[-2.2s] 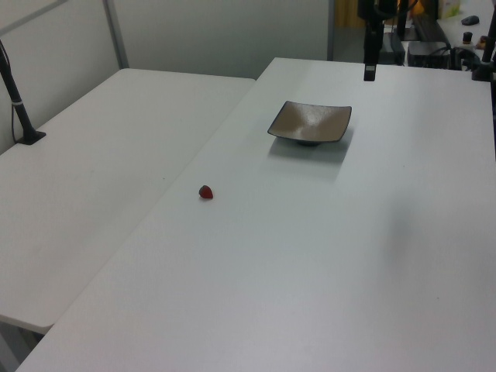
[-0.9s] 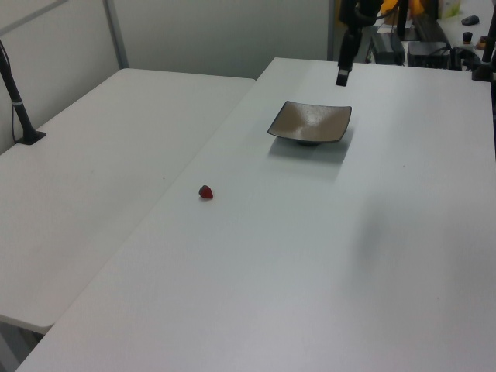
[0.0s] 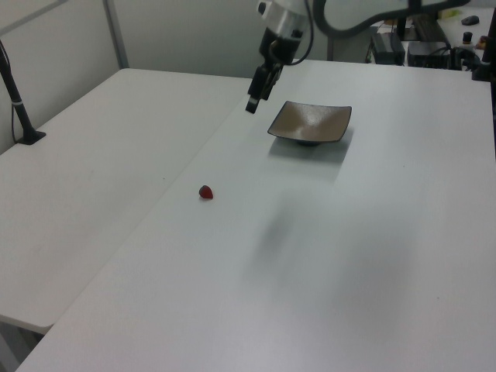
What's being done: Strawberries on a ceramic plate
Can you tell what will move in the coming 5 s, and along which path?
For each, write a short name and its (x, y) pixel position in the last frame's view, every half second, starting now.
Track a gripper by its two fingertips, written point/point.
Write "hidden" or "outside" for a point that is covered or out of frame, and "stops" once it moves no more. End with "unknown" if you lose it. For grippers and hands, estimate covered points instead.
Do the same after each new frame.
red strawberry: (205, 192) (205, 192) (205, 192) (205, 192) (205, 192) (205, 192) (206, 192) (201, 171) (201, 140) (227, 98) (269, 75)
gripper: (265, 98)/(253, 110) (229, 133)/(214, 146) (216, 149)/(201, 163) (213, 172)/(198, 188) (213, 177)/(199, 193) (210, 186)/(202, 199) (206, 189)/(202, 196) (203, 183)/(199, 190) (198, 137)/(193, 143) (226, 95)/(221, 100) (267, 73)/(262, 78)

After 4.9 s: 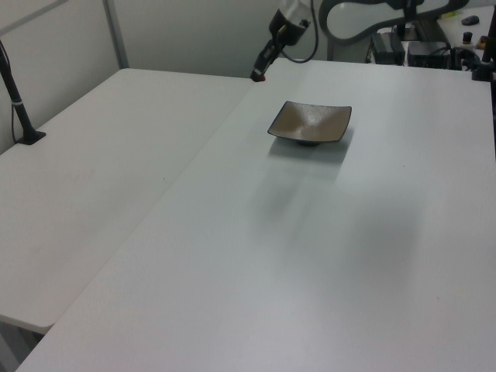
red strawberry: (259, 76) (298, 69) (316, 77) (323, 94) (317, 112) (313, 126) stops
gripper: (261, 74)/(256, 79) (298, 70)/(296, 76) (320, 71)/(321, 77) (321, 92)/(322, 98) (314, 113)/(315, 119) (311, 125)/(312, 131) (311, 121)/(313, 134) (313, 101)/(315, 119) (366, 44)/(366, 55) (388, 37)/(383, 46) (380, 51)/(374, 64)

